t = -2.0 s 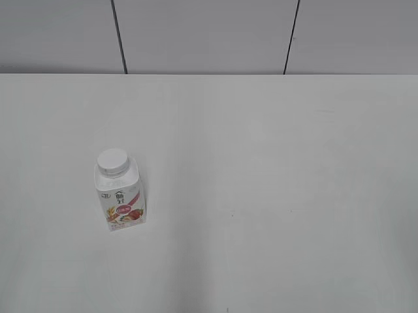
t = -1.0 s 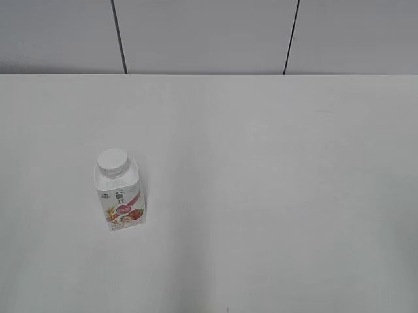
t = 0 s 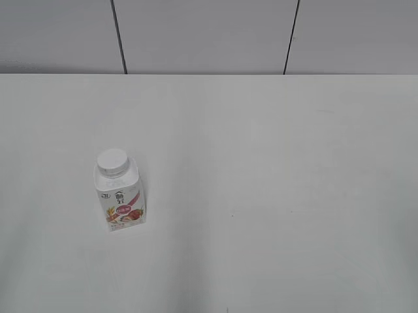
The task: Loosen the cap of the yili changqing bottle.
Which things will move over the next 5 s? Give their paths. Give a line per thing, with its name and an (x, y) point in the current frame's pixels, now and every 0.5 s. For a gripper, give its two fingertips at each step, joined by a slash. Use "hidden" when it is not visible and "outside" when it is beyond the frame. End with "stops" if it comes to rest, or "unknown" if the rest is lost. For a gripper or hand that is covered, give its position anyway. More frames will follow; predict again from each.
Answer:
white yogurt bottle: (121, 193) (121, 193) (121, 193) (121, 193) (121, 193) (123, 194) (127, 196) (127, 196) (127, 196) (130, 198) (133, 202)
white bottle cap: (113, 160) (113, 160) (113, 160) (113, 160) (113, 160) (115, 161) (118, 163) (118, 163) (119, 163) (122, 165) (126, 169)
robot's left gripper: outside outside outside outside (1, 130)/(32, 141) (77, 165)/(94, 182) (97, 178)/(112, 203) (112, 197)/(128, 220) (118, 201)/(134, 222) (131, 205)/(143, 222) (136, 214)/(146, 232)

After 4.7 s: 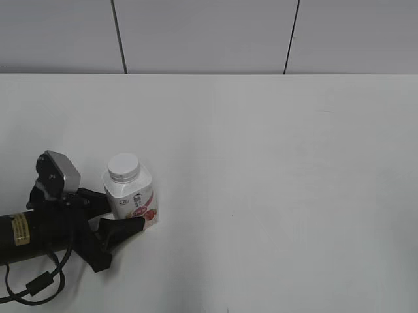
white yogurt bottle: (131, 198) (135, 204) (137, 207) stops
white bottle cap: (123, 166) (128, 172) (130, 175) stops
robot's left gripper: (131, 206)/(143, 222) (136, 214)/(146, 232) stops
robot's right gripper: outside outside outside outside outside (293, 85)/(327, 80) (188, 122)/(224, 116) (141, 150)/(179, 139) (99, 163)/(139, 148) (108, 177)/(144, 161) (112, 184)/(147, 168)

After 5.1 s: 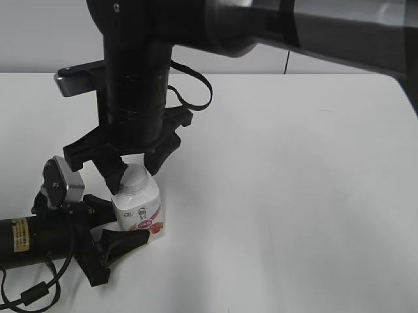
robot's right gripper: (113, 187)/(148, 171) (118, 186)/(144, 172) (126, 190)/(134, 167) (135, 187)/(134, 163) (135, 183)/(135, 151) (111, 159)/(144, 134) (105, 159)/(148, 147) (105, 170)/(147, 158) (112, 182)/(151, 168) (116, 181)/(146, 171) (117, 184)/(143, 170)

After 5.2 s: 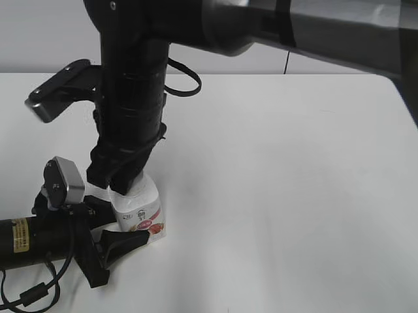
robot's right gripper: (121, 187)/(136, 166) (128, 188)/(127, 164) (127, 188)/(126, 162) (114, 171)/(120, 140) (93, 144)/(131, 131) (99, 163)/(139, 154) (103, 175)/(144, 164) (105, 180)/(147, 168) (110, 183)/(145, 173) (113, 183)/(143, 172) (123, 189)/(132, 166)

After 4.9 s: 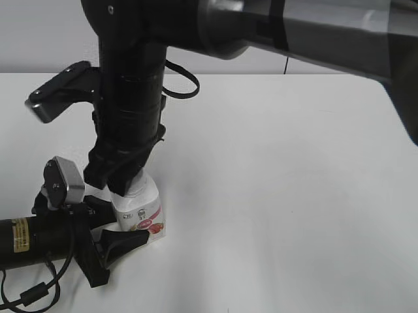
white yogurt bottle: (138, 209) (137, 207) (137, 206) (137, 207) (136, 205) (135, 202) (133, 199) stops
white bottle cap: (130, 177) (128, 173) (127, 162) (125, 145) (159, 150) (219, 172) (280, 194) (281, 194) (280, 189) (274, 195) (273, 198)
robot's left gripper: (138, 217)/(147, 235) (138, 216)/(147, 235) (138, 216)/(147, 234) (138, 216)/(147, 234) (138, 216)/(147, 233) (136, 211)/(145, 228) (134, 208)/(144, 225) (134, 207)/(144, 224) stops
robot's right gripper: (120, 189)/(135, 167) (129, 189)/(125, 165) (118, 166)/(116, 141) (106, 151)/(122, 128) (142, 121)/(168, 109) (239, 143)/(263, 134) (267, 199)/(291, 194) (268, 190)/(291, 189) (267, 188)/(289, 185) (262, 189)/(294, 183) (263, 191)/(296, 186)

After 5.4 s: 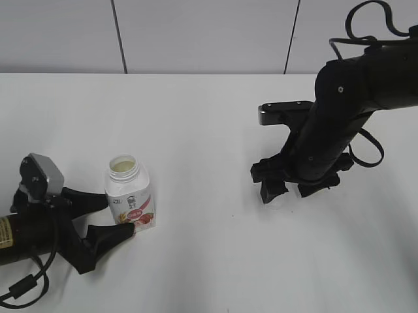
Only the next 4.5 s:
robot's left gripper: (117, 203)/(133, 224) (79, 195)/(97, 212) (53, 180)/(76, 190) (3, 128)/(33, 137) outside outside outside outside outside outside
robot's right gripper: (266, 198)/(299, 192) (268, 202)/(301, 196) (268, 202)/(301, 196) (267, 200)/(300, 194) (257, 149)/(290, 143) (290, 76)/(326, 62) (354, 20)/(394, 14) outside outside outside

